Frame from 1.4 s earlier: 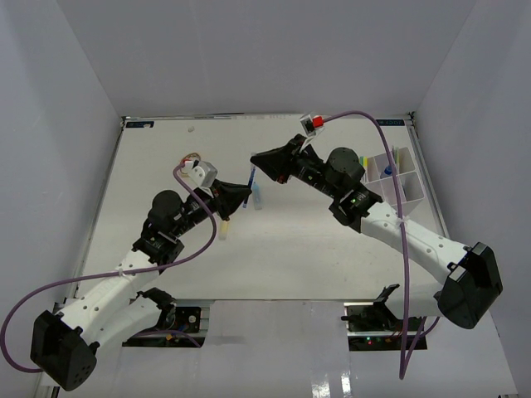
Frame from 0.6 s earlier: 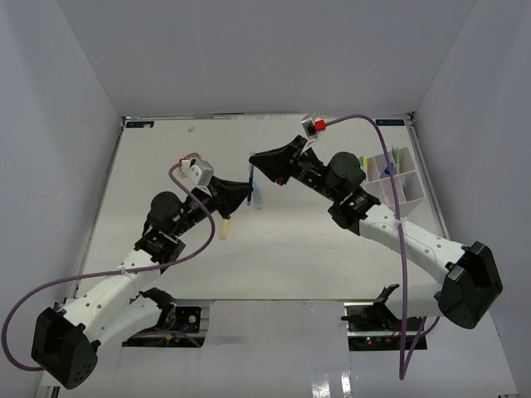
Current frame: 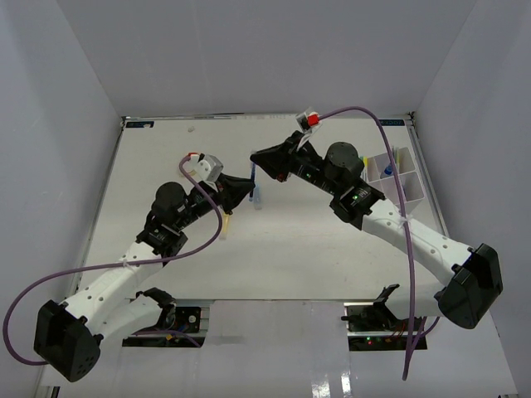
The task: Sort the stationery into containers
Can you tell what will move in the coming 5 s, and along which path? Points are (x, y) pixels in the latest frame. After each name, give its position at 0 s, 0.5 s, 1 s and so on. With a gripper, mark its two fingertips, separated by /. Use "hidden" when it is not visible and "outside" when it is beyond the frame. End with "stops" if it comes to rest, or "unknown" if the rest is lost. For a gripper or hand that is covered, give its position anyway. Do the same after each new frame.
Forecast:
robot's right gripper: (251, 156)/(253, 154) (254, 160)/(256, 158) (254, 166)/(258, 162) (252, 173)/(262, 165) (251, 177)/(264, 164) (252, 161)/(264, 150) (255, 160)/(259, 156) (254, 162)/(256, 160) (252, 165)/(253, 163) (250, 163)/(251, 162) (249, 159)/(251, 157)

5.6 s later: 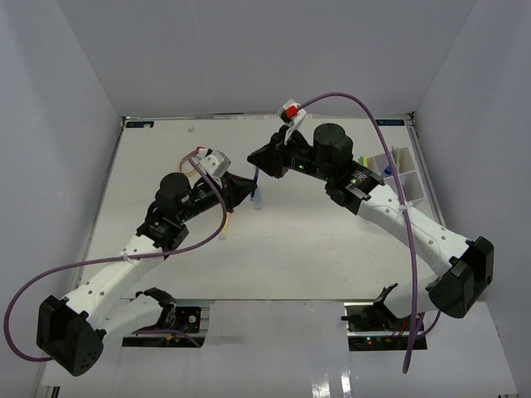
blue pen: (256, 178) (257, 182) (258, 192) (275, 187) hidden hidden hidden hidden (406, 192) hidden hidden
robot's left gripper: (255, 181)/(256, 182) (256, 183)/(257, 185) (257, 198)/(258, 199) (258, 192)/(262, 198) (251, 179)/(265, 197) (229, 170)/(253, 179) (223, 172)/(248, 179) (224, 174)/(249, 180) (220, 178)/(246, 181) (181, 174)/(203, 166) (179, 170)/(194, 164)
robot's right gripper: (248, 160)/(250, 158) (251, 162)/(252, 160) (253, 173)/(255, 171) (269, 168)/(271, 166) (341, 145)/(344, 145) (420, 153)/(423, 154) (427, 166)/(430, 167) (407, 162)/(432, 171) (377, 155)/(407, 157) (352, 173)/(376, 171) (336, 180)/(360, 174)

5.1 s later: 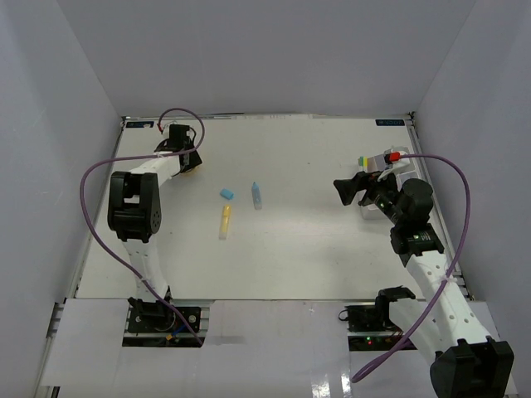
roll of masking tape: (190, 165) (190, 165) (190, 165) (191, 165) (200, 157) (224, 160) (236, 171) (240, 172) (251, 169) (261, 166) (352, 167)
robot's left gripper: (179, 170)/(193, 163) (177, 170)/(190, 164) (172, 168)/(186, 162) (175, 173)/(183, 169) (184, 169)/(185, 168) (217, 157)/(219, 157) (222, 171)/(223, 171) (221, 170)/(223, 171) (222, 170)/(224, 171) (215, 167)/(235, 176) (212, 169)/(236, 177)
robot's right gripper: (335, 180)/(359, 174) (335, 180)/(359, 174) (334, 180)/(358, 174) (335, 180)/(359, 173) (330, 184)/(354, 176) (284, 192)/(302, 177) (251, 191)/(268, 179) (240, 178)/(255, 170) (241, 175)/(246, 172) (259, 169)/(263, 167) (361, 170)/(367, 170)

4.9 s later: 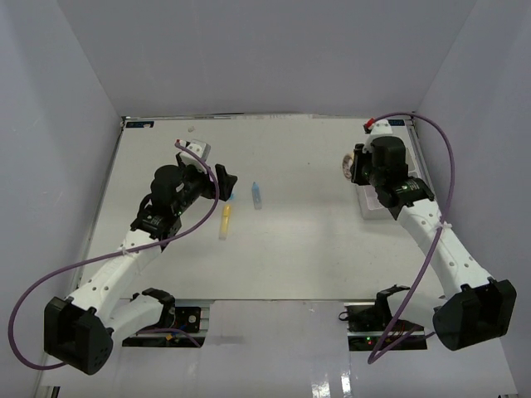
roll of masking tape: (352, 167) hidden (392, 193) (392, 195) (392, 196) hidden hidden hidden hidden (392, 196) (392, 196)
yellow highlighter: (225, 222) (225, 222) (225, 222) (225, 222) (225, 222) (225, 222) (225, 222) (228, 219) (245, 203) (250, 202) (251, 203)
robot's left gripper: (212, 168)/(236, 177) (211, 175)/(235, 181) (211, 175)/(235, 181) (209, 178)/(234, 184) (204, 185)/(229, 187) (207, 211)/(230, 213) (216, 221)/(233, 224) (223, 223)/(230, 224) (242, 205)/(248, 207) (247, 206)/(252, 211) (248, 204)/(253, 209)
robot's right gripper: (351, 168)/(357, 167) (384, 185)/(391, 185) (391, 188)/(397, 188) (383, 189)/(403, 190) (361, 170)/(389, 169) (353, 173)/(378, 171) (352, 175)/(378, 173) (350, 176)/(375, 174) (316, 189)/(336, 181) (271, 187)/(288, 179) (249, 196)/(264, 189)

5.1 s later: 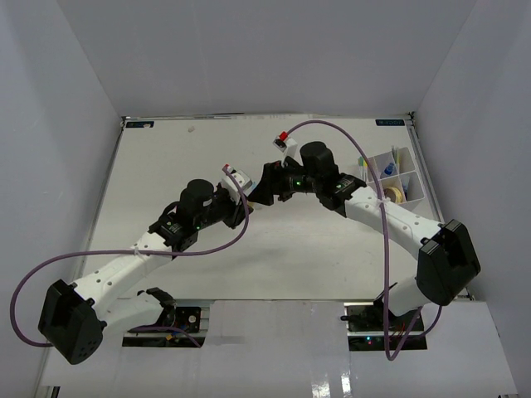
yellow highlighter: (251, 203) (251, 203) (270, 193) hidden hidden (370, 197) (369, 197) hidden hidden hidden hidden
robot's left gripper: (248, 204)/(253, 209) (248, 204)/(253, 209) (238, 195)/(258, 213) (226, 198)/(249, 210) (219, 202)/(244, 212) (218, 205)/(244, 211) (225, 207)/(251, 206) (213, 204)/(239, 201) (190, 210)/(216, 206) stops
robot's right gripper: (248, 197)/(262, 190) (251, 196)/(254, 195) (281, 182)/(286, 180) (367, 173)/(373, 174) (377, 187)/(383, 188) (370, 188)/(387, 190) (355, 172)/(383, 172) (307, 189)/(330, 183) (259, 182)/(281, 174) (248, 193)/(266, 186) (251, 192)/(265, 187)

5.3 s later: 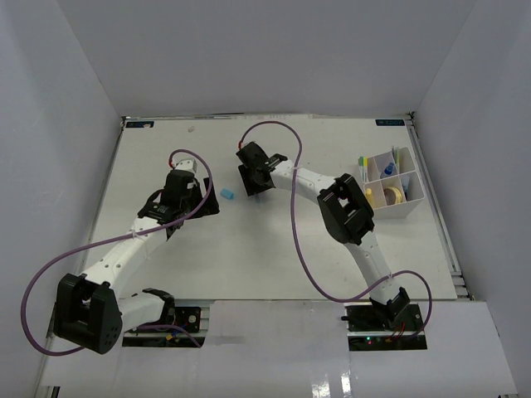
light blue highlighter: (256, 196) (260, 193) (260, 183) (257, 180) (258, 177) (258, 176) (258, 176) (254, 179) (248, 182) hidden hidden
robot's left gripper: (191, 208)/(216, 204) (199, 208)/(224, 205) (222, 196)/(241, 196) (247, 188)/(265, 194) (248, 188)/(263, 193) (256, 183)/(268, 188) (261, 182)/(267, 184) (261, 184)/(265, 185) (253, 189)/(257, 189) (215, 184)/(218, 183) (214, 183)/(217, 183)
robot's right gripper: (252, 192)/(263, 187) (258, 195)/(264, 193) (256, 170)/(262, 168) (254, 173)/(260, 170) (253, 169)/(258, 166) (253, 171)/(259, 168) (253, 171)/(258, 168) (252, 173)/(261, 169) (259, 172)/(280, 162) (281, 180)/(304, 171) (288, 190)/(309, 178)

